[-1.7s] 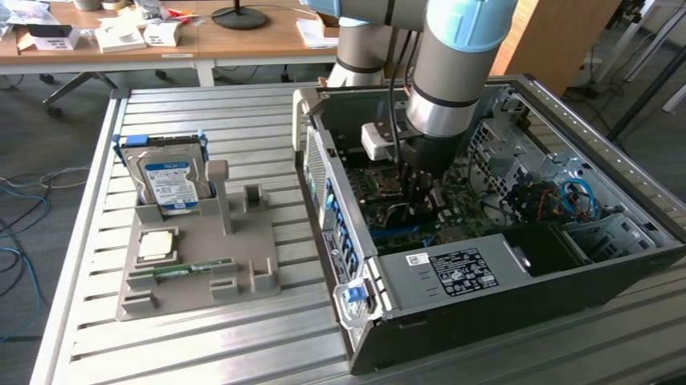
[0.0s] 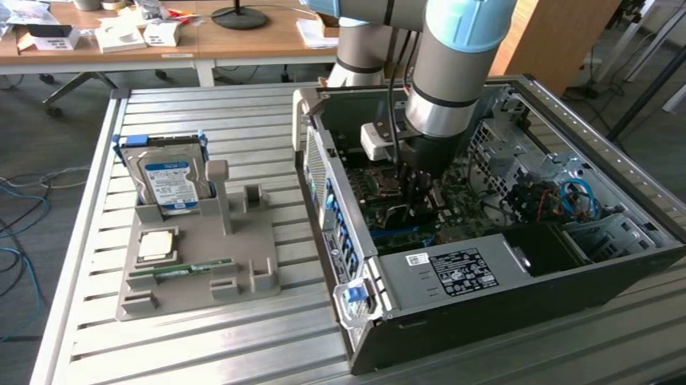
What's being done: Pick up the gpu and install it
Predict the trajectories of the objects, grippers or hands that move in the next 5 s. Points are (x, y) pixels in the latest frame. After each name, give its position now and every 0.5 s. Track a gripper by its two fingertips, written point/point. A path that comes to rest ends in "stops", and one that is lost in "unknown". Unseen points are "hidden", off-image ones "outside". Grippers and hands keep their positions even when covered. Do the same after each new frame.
gripper: (404, 207)/(410, 219) (405, 205)/(411, 217) (407, 199)/(413, 211) (410, 191)/(416, 203) (413, 182)/(419, 194) (414, 177)/(421, 189) (416, 173)/(423, 185) stops

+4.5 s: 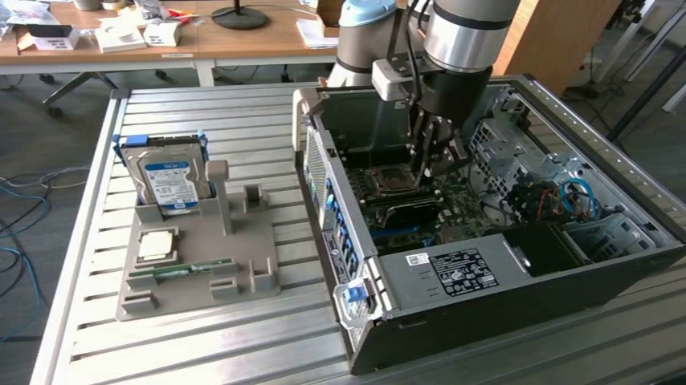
gripper: (417, 171)/(424, 183) (417, 171)/(424, 183) (418, 174)/(421, 179) (420, 176)/(420, 177) (420, 176)/(420, 177) (420, 176)/(420, 177) (420, 177)/(420, 177) (418, 181)/(419, 181) stops

